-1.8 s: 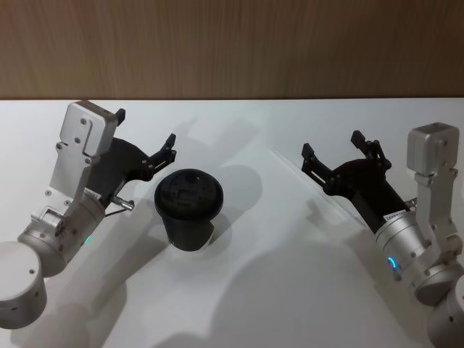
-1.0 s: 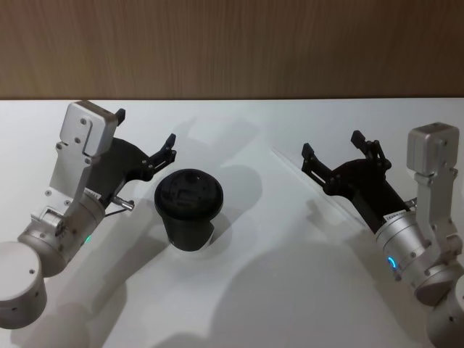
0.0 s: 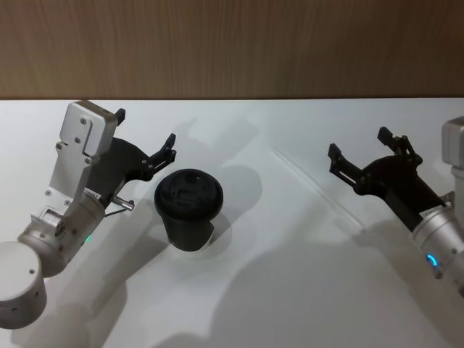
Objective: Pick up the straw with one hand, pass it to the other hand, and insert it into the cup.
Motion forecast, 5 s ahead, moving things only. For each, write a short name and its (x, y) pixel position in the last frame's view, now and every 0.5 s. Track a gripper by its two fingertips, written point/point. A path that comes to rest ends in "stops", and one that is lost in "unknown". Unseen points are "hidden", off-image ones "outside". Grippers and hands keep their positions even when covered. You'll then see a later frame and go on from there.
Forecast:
white straw: (318, 189) (318, 189) (318, 189) (318, 189) (318, 189) (318, 189) (318, 189) (317, 189) (315, 191) (312, 192) (305, 160)
robot's right gripper: (332, 147)/(381, 130) (334, 164)/(380, 145) (319, 187)/(361, 165) (317, 194)/(355, 172) (317, 201)/(354, 177) (318, 205)/(354, 180) (319, 208)/(354, 184) (325, 206)/(346, 192) (333, 209)/(338, 206) (333, 212)/(334, 212) (336, 189)/(337, 188)

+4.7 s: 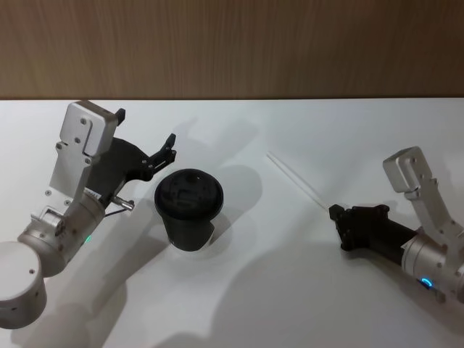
white straw: (311, 193) (301, 138) (290, 83) (275, 52) (255, 38) (235, 23) (230, 20) stops
robot's left gripper: (123, 111)/(171, 136) (123, 111)/(171, 136) (123, 111)/(171, 136) (123, 111)/(171, 136) (123, 111)/(171, 136) (123, 111)/(171, 136) (125, 104)/(174, 128) (140, 72)/(189, 97) (159, 33)/(206, 56) (180, 9)/(220, 23) outside/(227, 2)
robot's right gripper: (333, 210)/(334, 210) (340, 168)/(341, 168) (330, 114)/(331, 113) (293, 88)/(294, 87) (268, 64)/(269, 63) (259, 53)/(260, 52) (256, 52)/(257, 51) stops

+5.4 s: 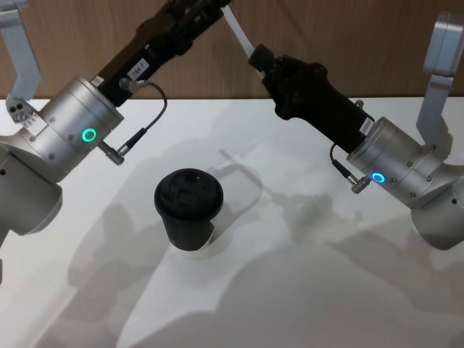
white straw: (229, 19) (229, 19) (229, 19) (229, 19) (229, 19) (223, 20) (211, 24) (199, 27) (187, 43) (175, 63) (175, 74)
robot's left gripper: outside outside outside outside outside outside outside outside outside (176, 17)/(178, 17) (173, 36)/(175, 36)
robot's right gripper: (255, 51)/(256, 50) (255, 51)/(256, 50) (255, 51)/(256, 50) (255, 51)/(256, 50) (255, 51)/(256, 50) (255, 51)/(256, 50) (248, 52)/(257, 45) (238, 57)/(262, 38) (235, 62)/(268, 36) stops

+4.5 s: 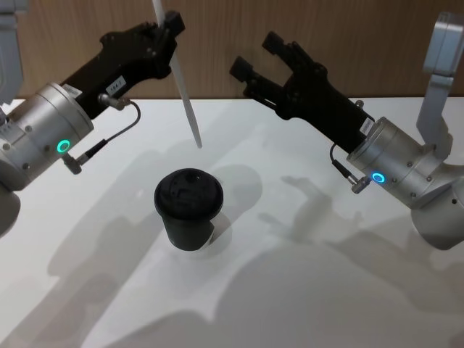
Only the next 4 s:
white straw: (175, 63) (175, 74) (175, 84) (175, 95) (182, 100) (186, 109) (191, 164) (195, 165) (196, 165)
robot's left gripper: (176, 17)/(178, 17) (173, 36)/(175, 36) (173, 47)/(175, 48) (179, 57)/(181, 58) (188, 61)/(189, 62) (194, 71)/(196, 72) (189, 76)/(206, 83) (171, 86)/(207, 100) (158, 99)/(197, 114)
robot's right gripper: (235, 62)/(268, 36) (235, 62)/(268, 36) (235, 62)/(268, 36) (235, 62)/(268, 36) (235, 62)/(268, 36) (235, 62)/(268, 36) (235, 62)/(268, 36) (236, 63)/(268, 35) (249, 76)/(279, 47)

